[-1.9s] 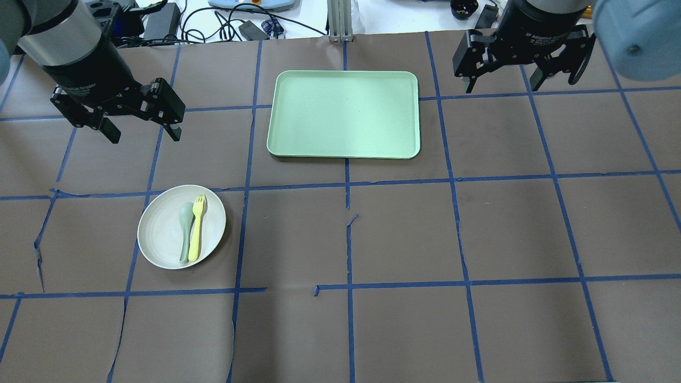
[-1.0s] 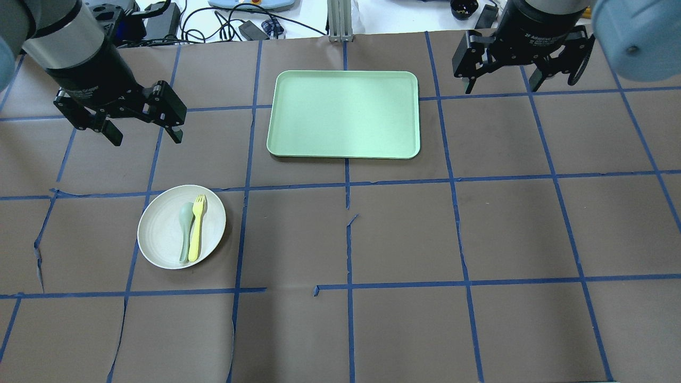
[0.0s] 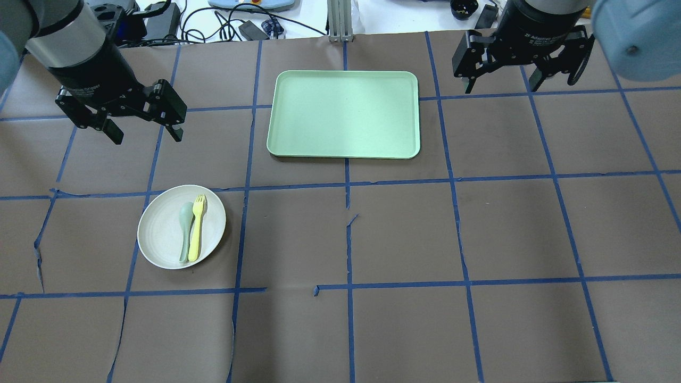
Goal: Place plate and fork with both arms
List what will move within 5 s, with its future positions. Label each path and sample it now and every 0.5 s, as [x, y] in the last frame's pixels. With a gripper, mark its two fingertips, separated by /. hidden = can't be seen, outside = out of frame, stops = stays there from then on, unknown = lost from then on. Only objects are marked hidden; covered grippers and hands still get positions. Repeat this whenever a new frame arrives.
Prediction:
white round plate: [182, 227] [182, 227] [182, 227] [182, 227] [182, 227] [182, 227] [182, 227] [182, 227] [184, 226] [185, 203] [189, 161]
yellow fork: [197, 228] [197, 228] [197, 228] [197, 228] [197, 228] [197, 228] [197, 228] [197, 228] [199, 226] [199, 204] [204, 163]
pale green spoon: [186, 230] [186, 230] [186, 230] [186, 230] [186, 230] [186, 230] [186, 230] [186, 230] [188, 229] [188, 207] [193, 167]
robot's left gripper: [124, 140]/[179, 138] [125, 140]/[180, 137] [116, 146]/[169, 142] [96, 169]/[142, 163] [94, 208]/[131, 201] [123, 230]/[152, 222] [134, 238]/[159, 231] [140, 237]/[157, 232] [149, 233]/[151, 232] [149, 214]/[151, 214] [136, 187]/[137, 186]

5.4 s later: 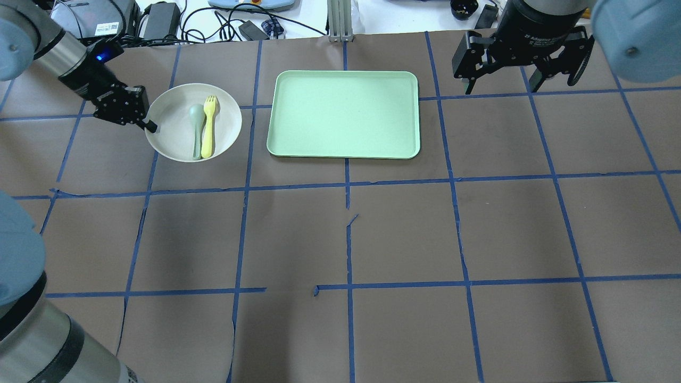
white round plate: [194, 122] [261, 87] [309, 90] [327, 99] [334, 112] stops
yellow fork: [209, 126] [274, 91] [320, 94] [337, 102] [346, 115] stops
pale green spoon: [197, 129] [263, 93] [309, 97] [327, 105] [335, 118] stops
robot's left gripper: [153, 131]/[155, 130] [221, 93]/[223, 92] [278, 96]/[279, 96] [290, 105]/[291, 105] [299, 120]/[300, 120] [300, 124]/[305, 123] [286, 116]/[313, 106] [236, 100]/[270, 88] [185, 95]/[226, 84] [152, 101]/[201, 92] [133, 127]/[187, 123]
robot's right gripper: [469, 89]/[529, 87] [470, 89]/[529, 87] [469, 89]/[529, 87] [470, 89]/[529, 87] [469, 89]/[529, 88] [469, 90]/[528, 89] [468, 91]/[528, 90] [468, 91]/[528, 90] [467, 92]/[526, 91] [433, 91]/[486, 88] [372, 112]/[416, 108]

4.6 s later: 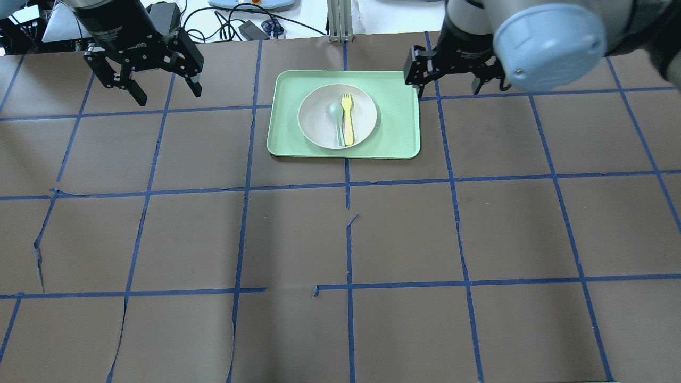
robot's left gripper: [148, 103]/[198, 95] [135, 129]/[188, 126] [147, 127]/[200, 126] [148, 129]/[200, 128] [150, 135]/[202, 134] stops
robot's right gripper: [422, 93]/[473, 90] [368, 113]/[411, 109] [356, 114]/[393, 111] [347, 103]/[381, 100] [346, 109]/[376, 107] [353, 113]/[366, 112] [350, 118]/[364, 116] [348, 119]/[361, 118] [344, 117]/[357, 116] [342, 121]/[355, 120] [345, 123]/[354, 122]

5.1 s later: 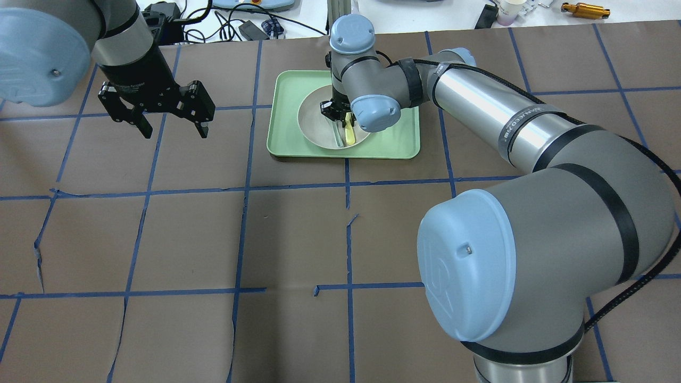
yellow fork: [348, 118] [355, 106] [369, 108] [383, 113] [397, 118] stops
robot's left gripper: [152, 135]/[203, 134] [152, 135]/[203, 134] [152, 134]/[203, 134] [152, 134]/[203, 133] [149, 126]/[201, 125] [150, 124]/[202, 122] [151, 124]/[202, 122] [151, 124]/[202, 122] [154, 123]/[205, 120] [143, 121]/[195, 119] [144, 121]/[196, 120]
robot's right gripper: [346, 122]/[353, 122] [352, 111]/[359, 111] [392, 110]/[399, 111] [395, 115]/[403, 116] [391, 101]/[417, 103] [412, 80]/[459, 82] [447, 65]/[503, 67] [459, 80]/[518, 78] [459, 88]/[516, 79] [459, 91]/[516, 81] [486, 93]/[545, 85]

